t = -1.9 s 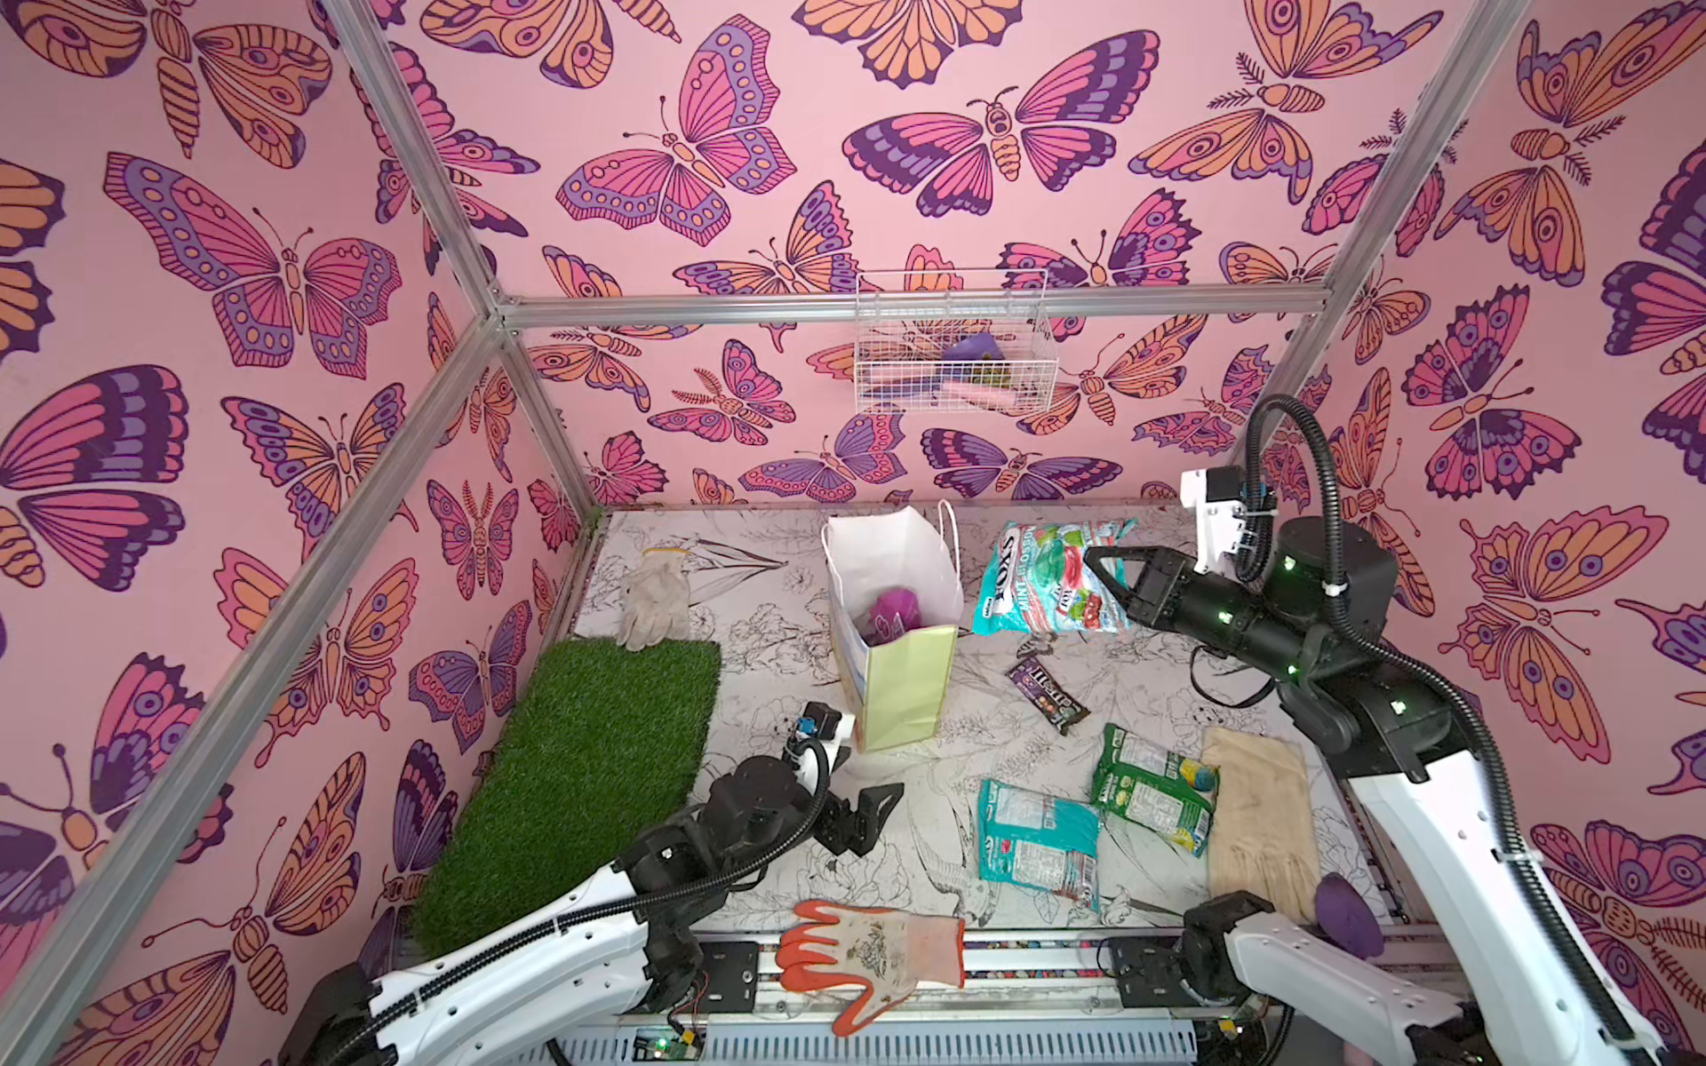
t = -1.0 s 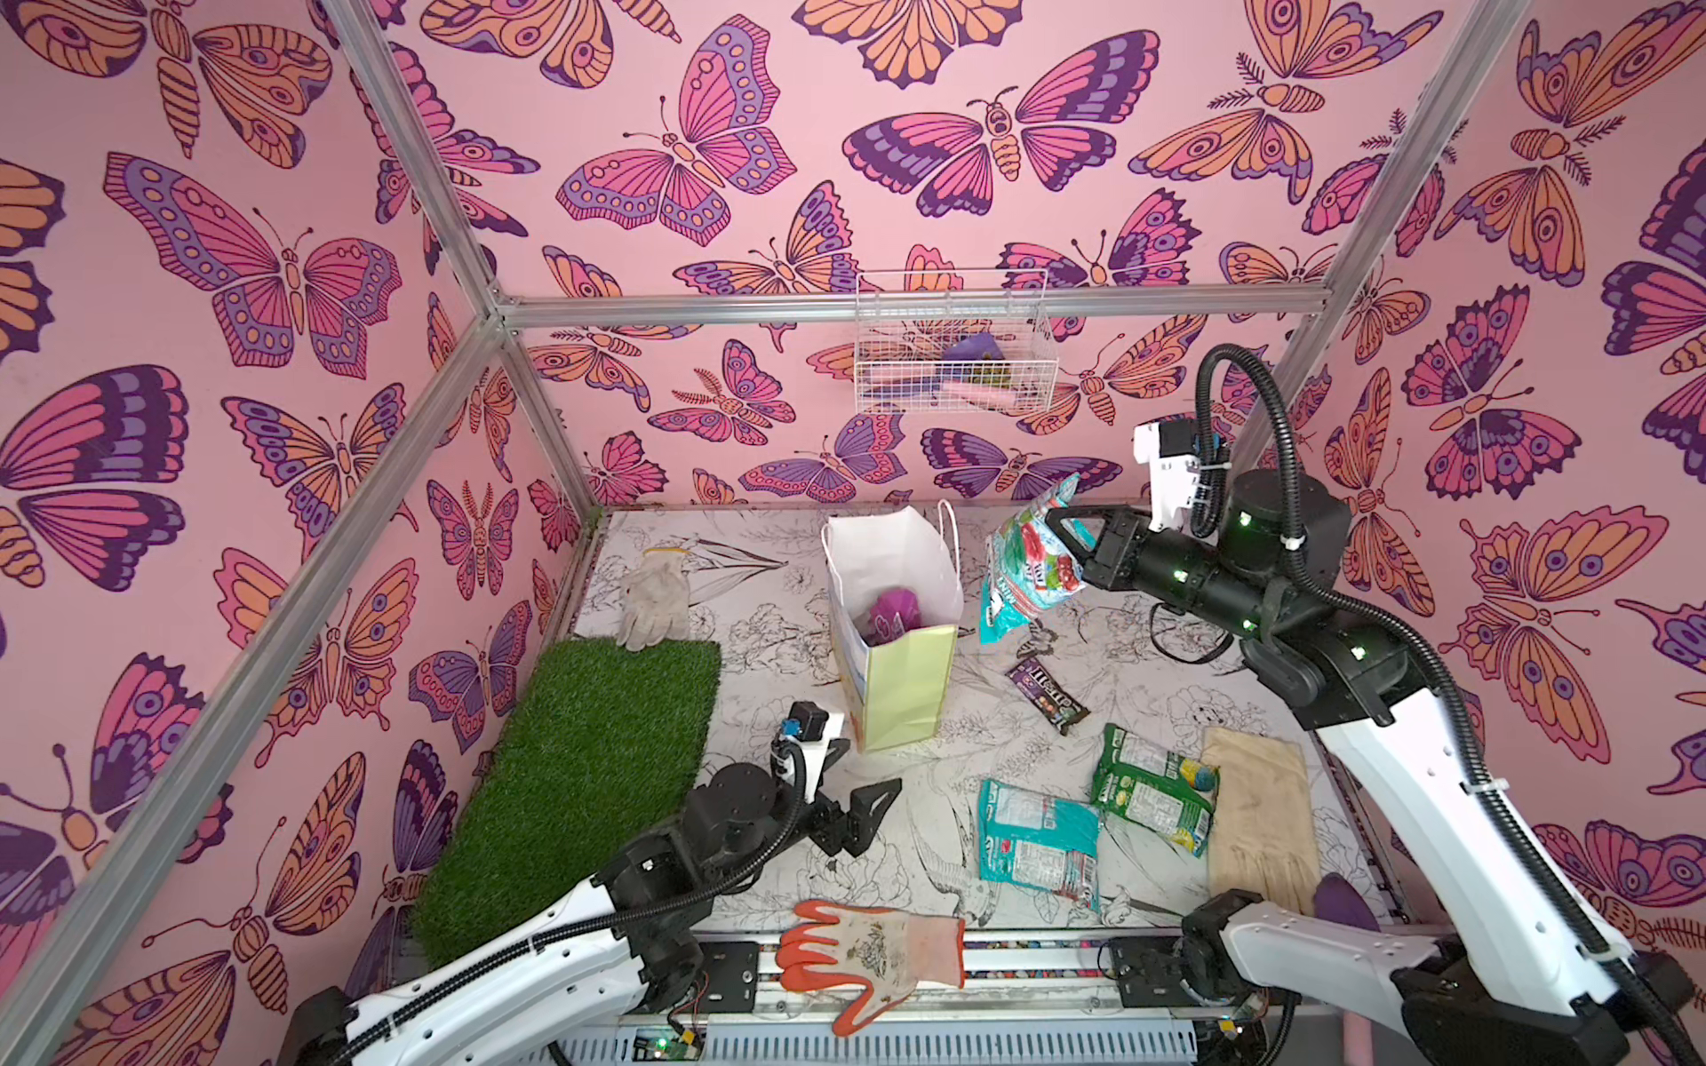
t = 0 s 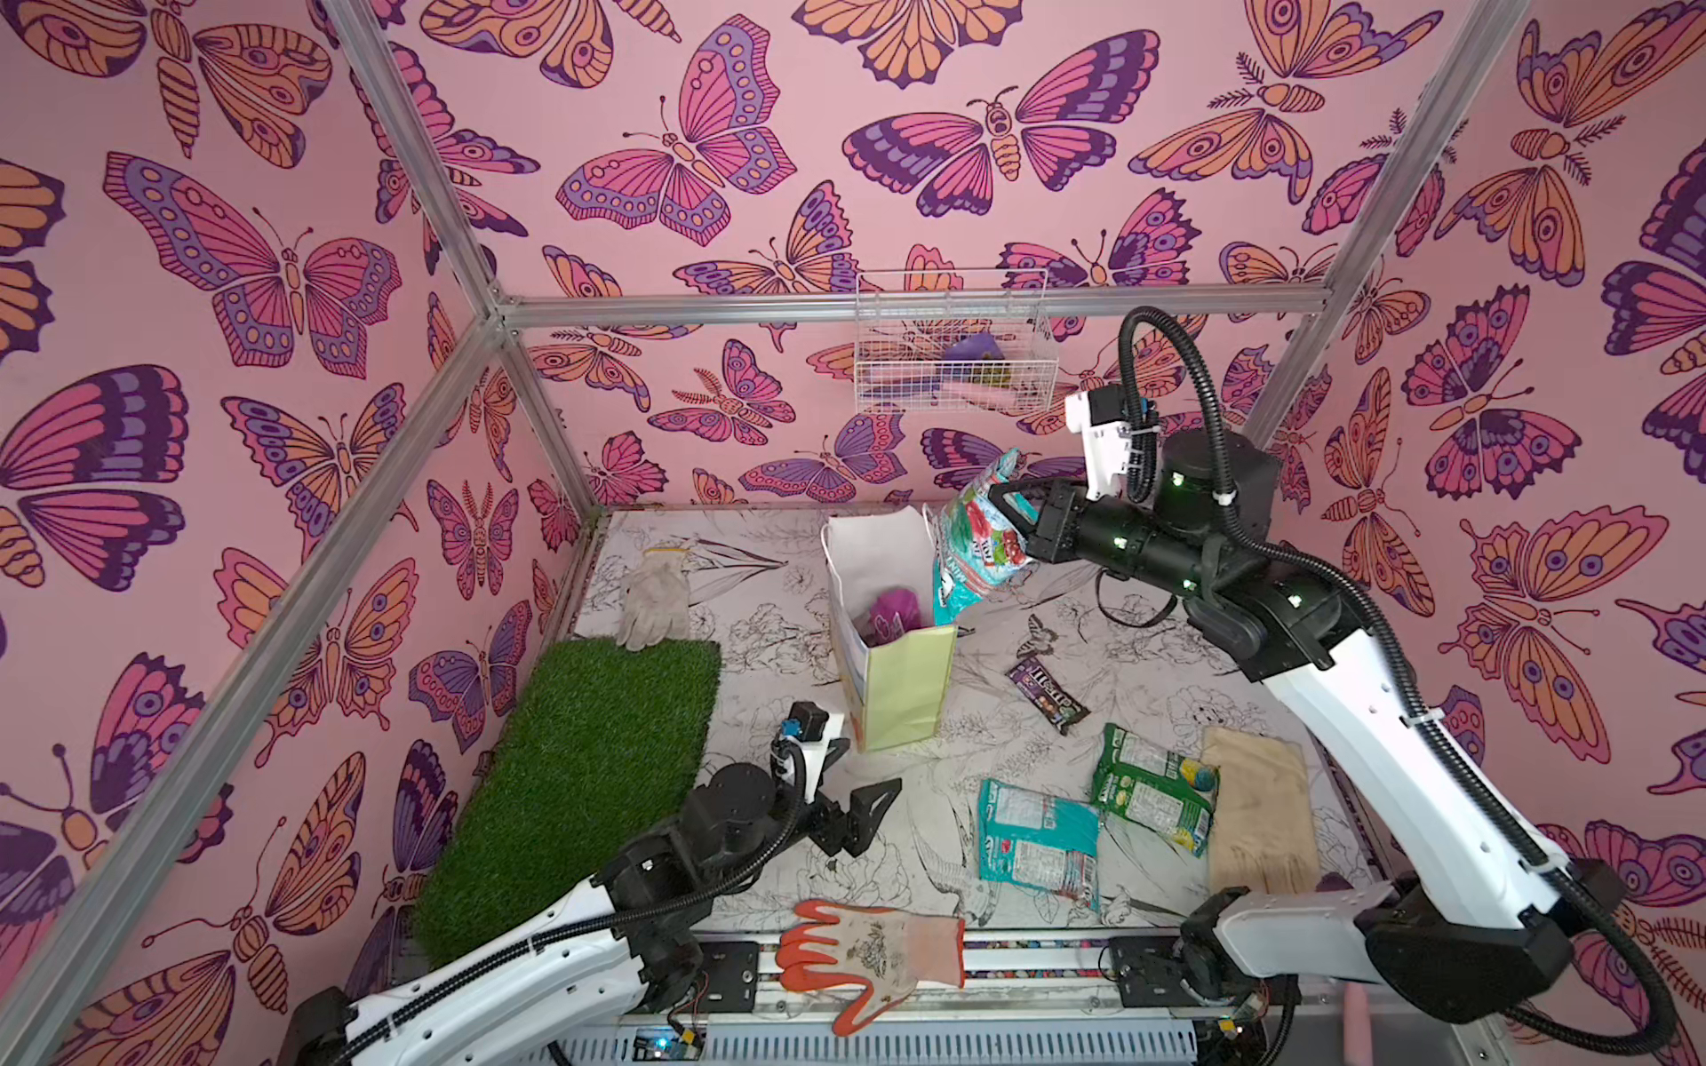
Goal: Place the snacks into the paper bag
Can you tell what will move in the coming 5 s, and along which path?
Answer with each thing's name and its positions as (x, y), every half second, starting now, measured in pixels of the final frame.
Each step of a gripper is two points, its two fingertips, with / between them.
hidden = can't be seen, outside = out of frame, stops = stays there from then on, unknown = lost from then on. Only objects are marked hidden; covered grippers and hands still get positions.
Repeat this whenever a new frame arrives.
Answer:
teal and red snack bag: (976, 544) (941, 544) (909, 538) (912, 546) (906, 561) (900, 575) (898, 580) (897, 586) stops
robot's right gripper: (991, 486)/(991, 486) (950, 483)/(950, 483) (918, 467)/(918, 467) (915, 477)/(915, 477) (894, 507)/(894, 507) (888, 521)/(888, 521) (885, 525)/(886, 525) (885, 528)/(885, 528) (878, 542)/(878, 542) stops

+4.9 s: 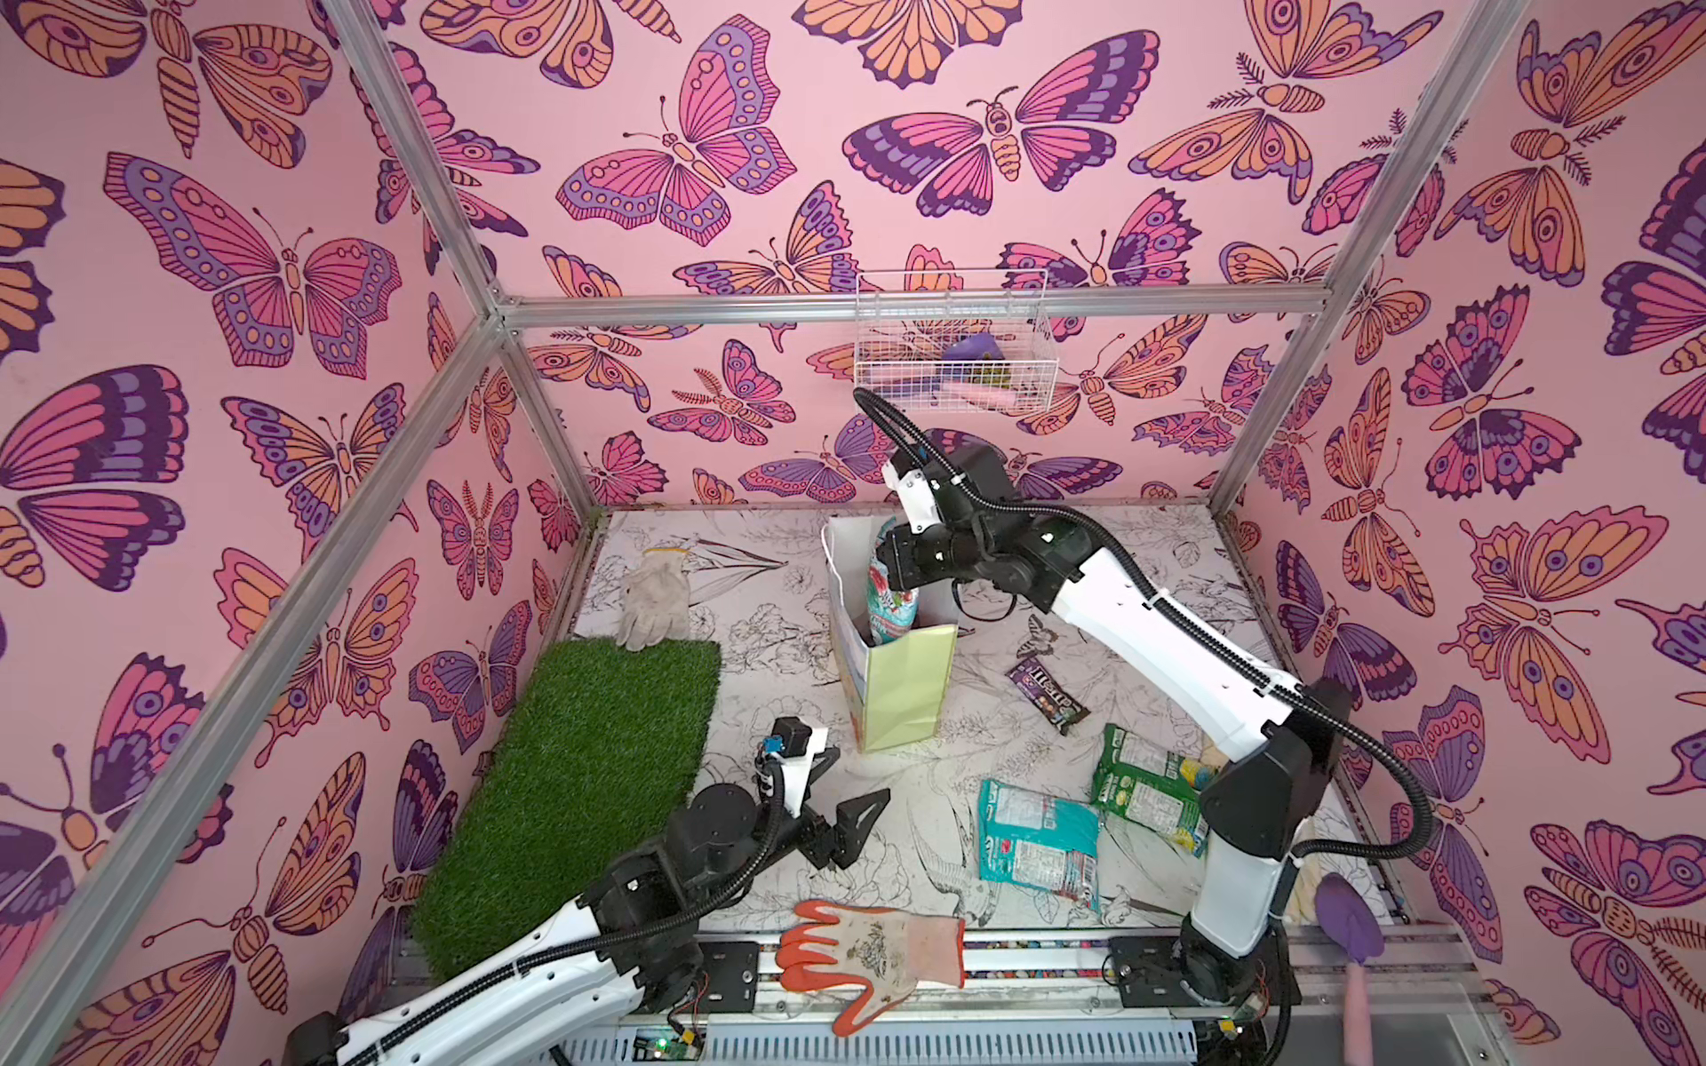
teal and red snack bag: (890, 594) (889, 604) (888, 614) (868, 633) stops
robot's left gripper: (839, 753)/(888, 792) (838, 753)/(888, 792) (838, 753)/(888, 792) (838, 753)/(888, 792) (841, 756)/(891, 794) (862, 760)/(912, 799) (894, 769)/(943, 805) (923, 801)/(971, 832) (956, 832)/(1003, 863) (975, 851)/(1016, 879) (998, 858)/(1032, 880)
robot's right gripper: (876, 546)/(876, 546) (873, 551)/(873, 551) (873, 564)/(874, 564) (868, 568)/(876, 566) (862, 556)/(890, 549) (916, 528)/(974, 513) (958, 567)/(1030, 550) (1011, 588)/(1085, 577) (1032, 591)/(1108, 582) (1041, 592)/(1117, 586) (1040, 602)/(1115, 597)

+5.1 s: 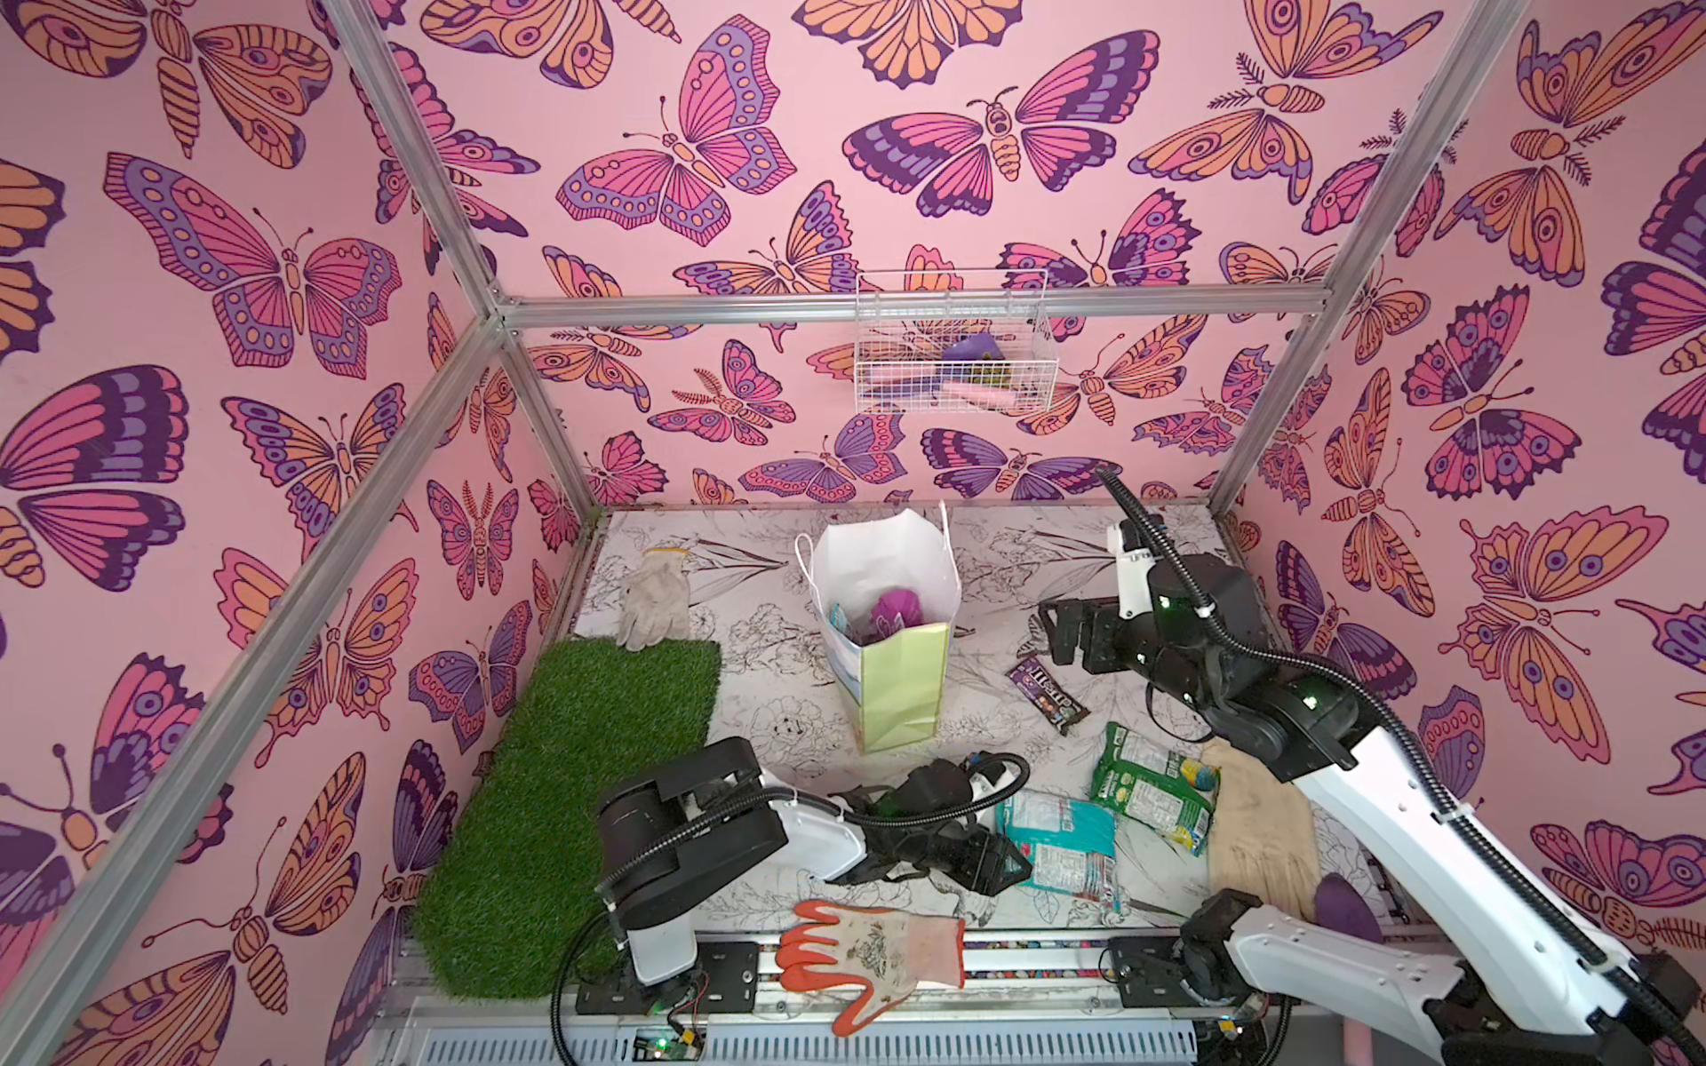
teal snack pouch: (1053, 842) (1054, 841) (1044, 831) (1028, 819) (1013, 807) (1005, 762) (1000, 725) (991, 699) (978, 674) (960, 651) (941, 624)
robot's left gripper: (1003, 860)/(1031, 877) (1008, 865)/(1009, 865) (1003, 842)/(1004, 843) (1005, 826)/(1006, 827) (1008, 800)/(1010, 801) (1012, 761)/(1013, 762) (1008, 725)/(1009, 727) (1004, 696)/(1006, 698) (995, 683)/(996, 685) (980, 662)/(981, 664) (958, 628)/(960, 630)
robot's right gripper: (1041, 604)/(1116, 599) (1050, 606)/(1125, 602) (1065, 618)/(1142, 617) (1090, 635)/(1167, 644) (1095, 643)/(1171, 655) (1098, 652)/(1174, 666) (1098, 654)/(1174, 669) (1099, 655)/(1174, 669) stops

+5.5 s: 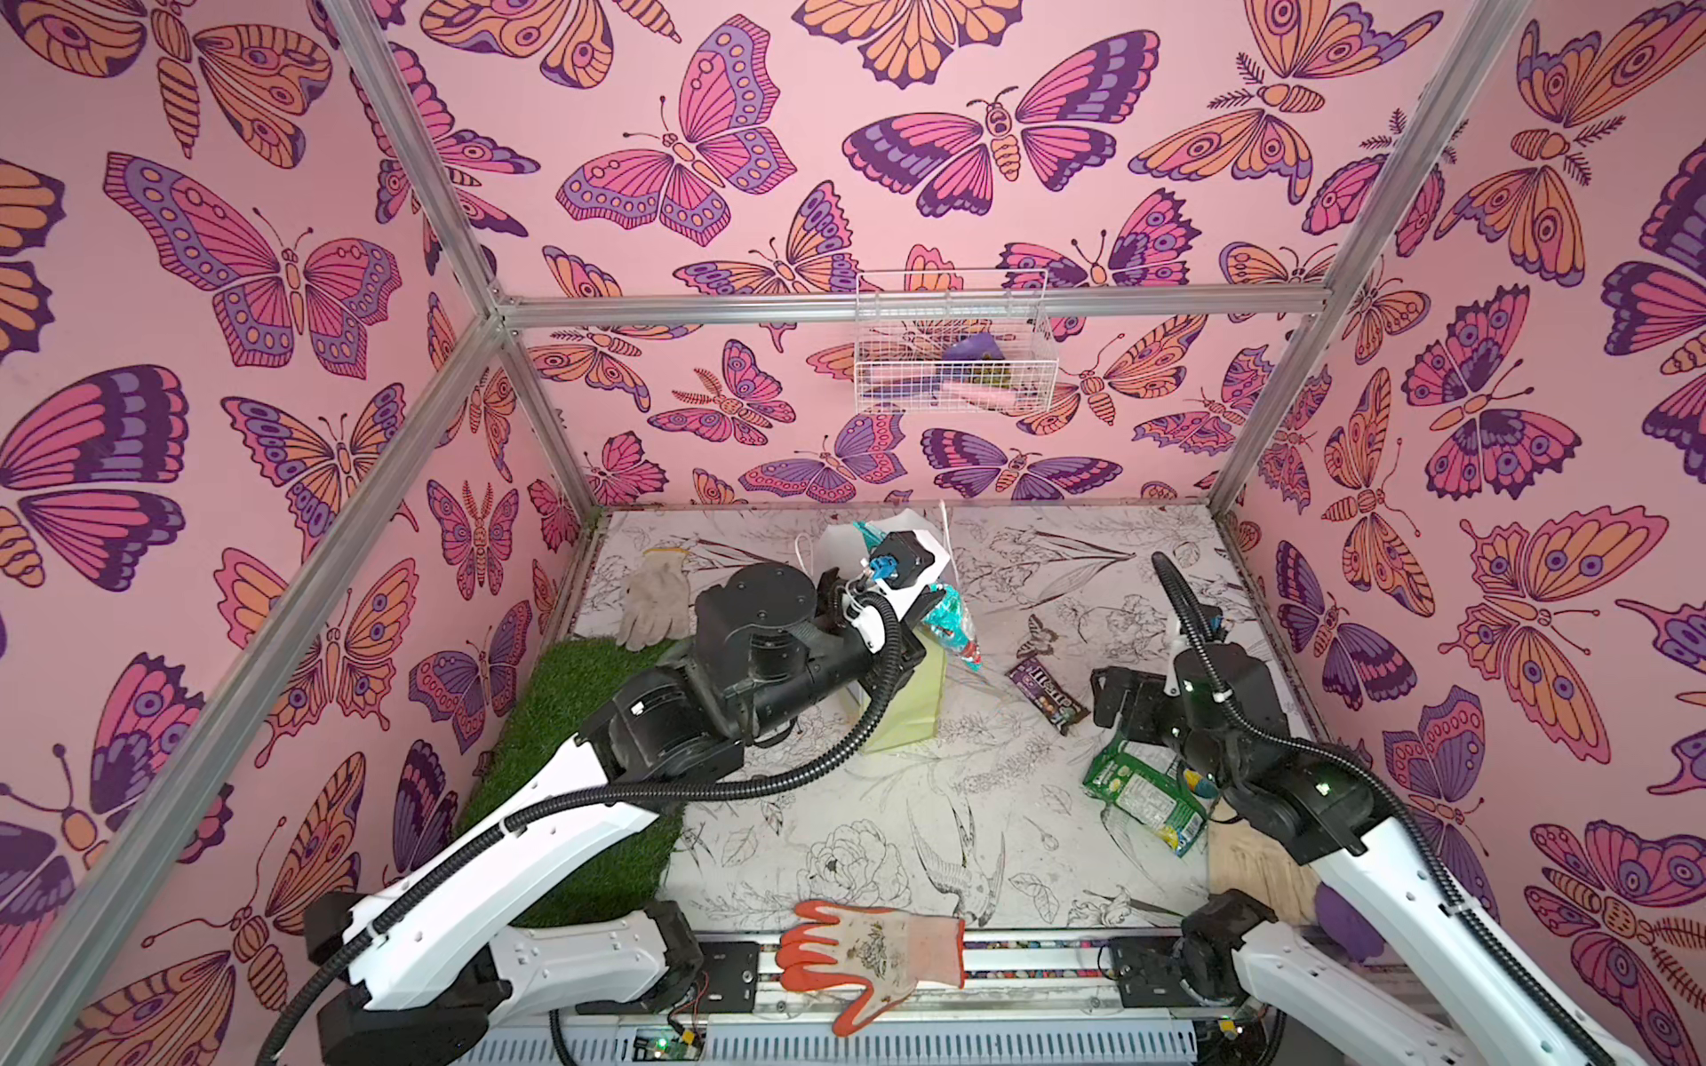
teal snack pouch: (922, 597) (912, 583) (903, 569) (896, 563) (894, 569) (895, 579) (893, 587) (896, 595) (899, 600) stops
robot's left gripper: (942, 593)/(943, 594) (922, 556)/(923, 558) (914, 541)/(915, 543) (901, 532)/(902, 534) (891, 538)/(893, 539) (891, 548)/(892, 549) (891, 560)/(893, 561) (894, 569)/(896, 570) (898, 572)/(900, 573) stops

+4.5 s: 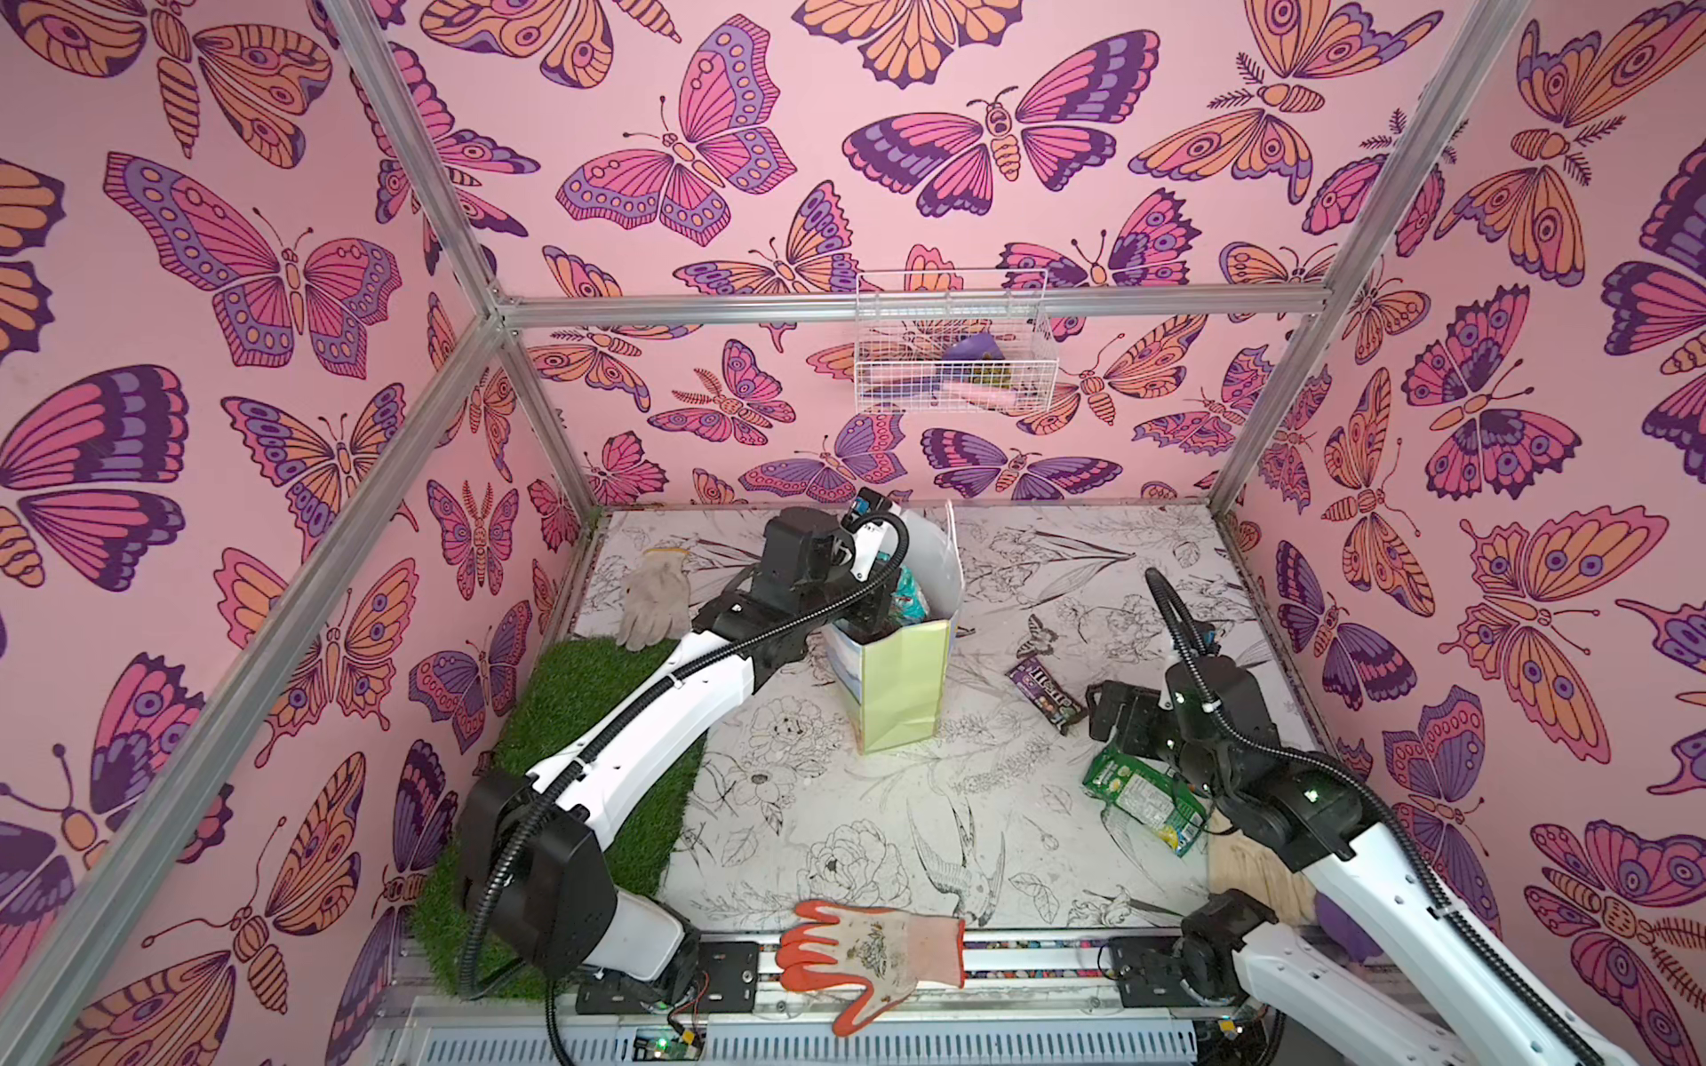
teal snack pouch: (901, 602) (897, 612) (883, 614) hidden (864, 610) stops
robot's left gripper: (900, 573)/(902, 574) (894, 573)/(907, 580) (884, 553)/(918, 573) (893, 543)/(930, 572) (904, 580)/(941, 615) (916, 647)/(951, 685) (921, 694)/(954, 731) (914, 729)/(947, 762) (900, 741)/(933, 770) stops
robot's right gripper: (1088, 690)/(1158, 707) (1087, 692)/(1158, 709) (1086, 692)/(1157, 708) (1085, 692)/(1155, 709) (1078, 694)/(1148, 710) (1068, 699)/(1139, 714) (1068, 690)/(1137, 705) (1064, 679)/(1134, 694) (1054, 680)/(1124, 690) (1040, 682)/(1102, 687) (1031, 700)/(1089, 705)

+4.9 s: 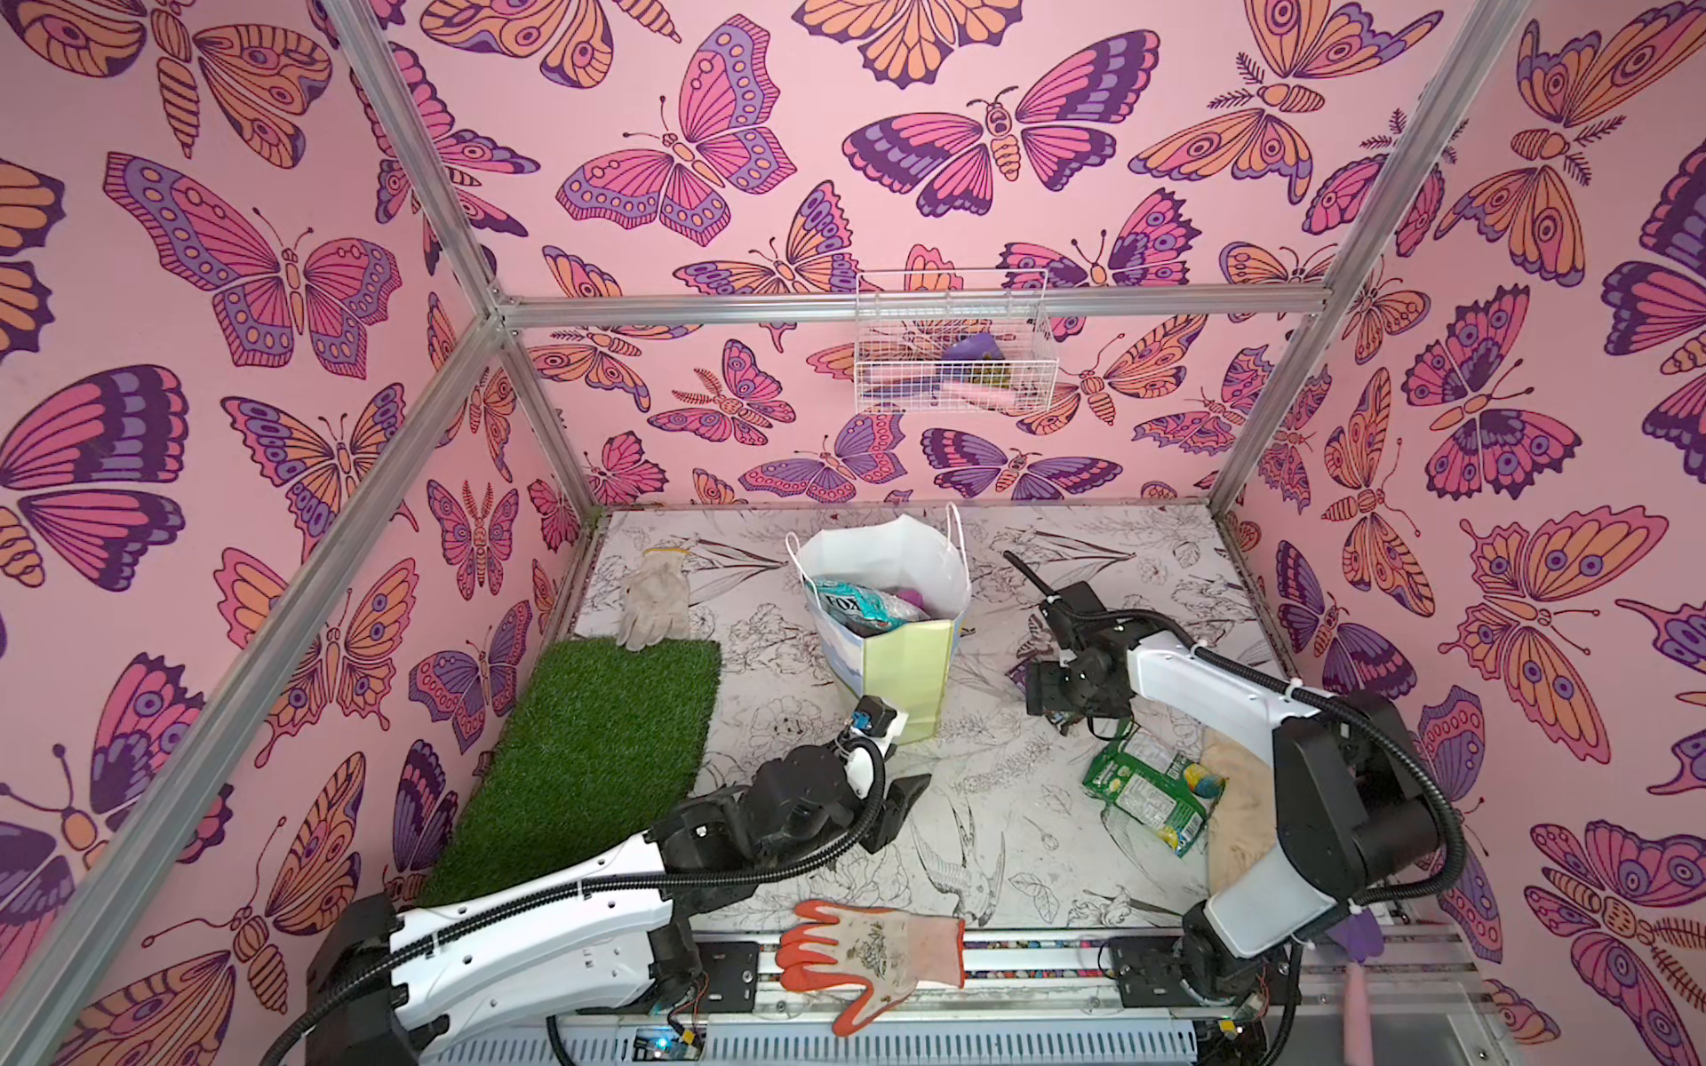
dark purple candy packet: (1048, 693) (1048, 693) (1048, 693) (1041, 686) (1040, 678) (1044, 663) (1052, 649) (1062, 626) (1069, 598) (1060, 577) (1039, 563)
robot's right gripper: (1032, 698)/(1091, 703) (1027, 702)/(1084, 708) (1029, 703)/(1079, 709) (1041, 709)/(1064, 712) (1047, 707)/(1062, 709) (1053, 691)/(1067, 693) (1062, 678)/(1075, 680) (1070, 651)/(1082, 653) (1076, 628)/(1088, 630) (1068, 607)/(1079, 608) (1042, 594)/(1052, 594)

